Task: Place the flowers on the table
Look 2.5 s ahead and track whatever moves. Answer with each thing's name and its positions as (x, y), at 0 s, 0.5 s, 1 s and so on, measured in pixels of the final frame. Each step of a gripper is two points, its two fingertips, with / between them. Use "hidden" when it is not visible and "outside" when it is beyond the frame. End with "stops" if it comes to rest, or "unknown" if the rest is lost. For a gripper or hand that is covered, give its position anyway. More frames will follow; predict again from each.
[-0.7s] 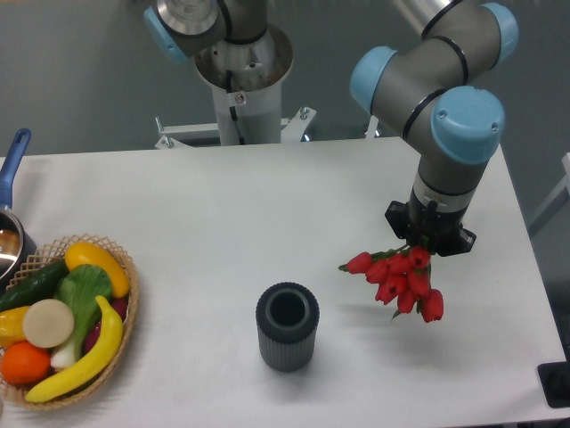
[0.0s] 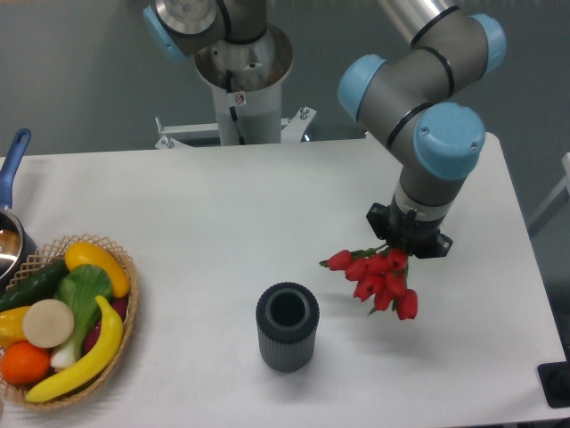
red tulip bouquet: (379, 275) (360, 275) (340, 276) (321, 276) stops
black robot gripper: (393, 250)/(404, 254) (367, 251)/(387, 262) (342, 251)/(370, 269) (316, 252)/(354, 276) (347, 234)/(395, 258) (371, 219)/(427, 243)

